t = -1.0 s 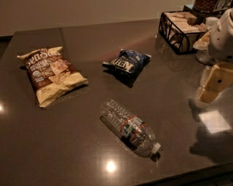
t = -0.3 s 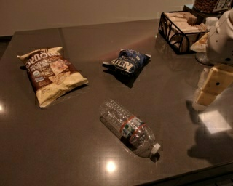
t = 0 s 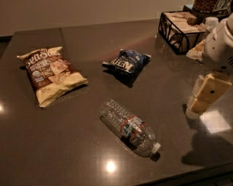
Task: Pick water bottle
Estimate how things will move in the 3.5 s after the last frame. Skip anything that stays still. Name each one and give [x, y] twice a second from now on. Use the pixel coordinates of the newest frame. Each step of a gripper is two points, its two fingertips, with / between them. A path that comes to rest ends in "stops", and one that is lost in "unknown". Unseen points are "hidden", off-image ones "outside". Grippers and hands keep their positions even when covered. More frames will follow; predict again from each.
clear plastic water bottle: [129, 128] [129, 128] [129, 128] [129, 127] [129, 127] [129, 123] [128, 112] [127, 100]
robot gripper: [191, 116]/[187, 55] [171, 129]/[174, 70] [149, 139]/[161, 83] [140, 144]/[154, 94] [130, 149]/[147, 105] [124, 148]/[142, 109] [127, 132]/[142, 102] [130, 117]/[141, 95]

